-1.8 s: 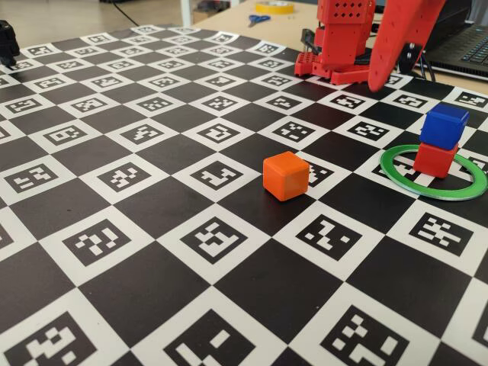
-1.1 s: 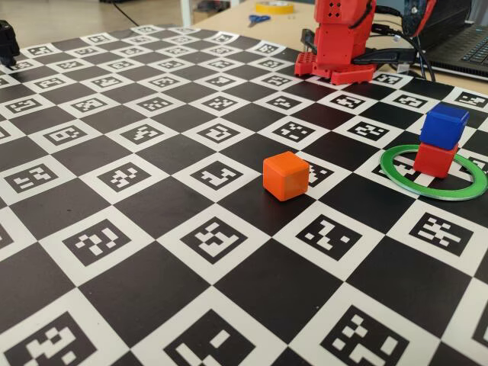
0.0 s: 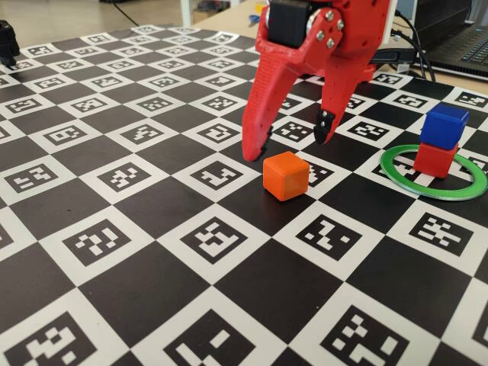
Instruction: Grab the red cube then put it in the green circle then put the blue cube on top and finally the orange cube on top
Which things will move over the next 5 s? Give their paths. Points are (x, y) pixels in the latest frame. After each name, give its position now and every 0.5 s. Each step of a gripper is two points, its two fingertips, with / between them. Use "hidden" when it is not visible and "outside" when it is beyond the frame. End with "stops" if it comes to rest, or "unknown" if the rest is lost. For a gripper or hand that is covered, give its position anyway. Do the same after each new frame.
orange cube: (286, 176) (286, 176) (287, 176) (287, 173) (290, 145) (319, 70) (364, 23) (426, 28) (456, 51) (461, 71) (462, 91)
red robot gripper: (251, 161)/(321, 143) (246, 179)/(313, 161) (251, 190)/(308, 173) (268, 187)/(307, 171) (271, 158)/(308, 143) (302, 81)/(334, 69) (352, 31)/(374, 22) (421, 37)/(426, 27) (454, 62)/(451, 50) (460, 83)/(455, 69) (461, 103)/(456, 88)

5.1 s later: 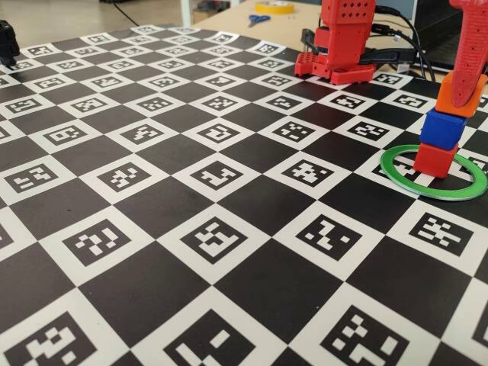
red robot gripper: (458, 107)/(454, 91) (448, 109)/(448, 92) (446, 111)/(449, 93) (441, 108)/(456, 88) (451, 42)/(470, 43) outside outside (252, 11)/(249, 10) (250, 52)/(247, 52) (259, 72)/(255, 72) (272, 84)/(266, 85)

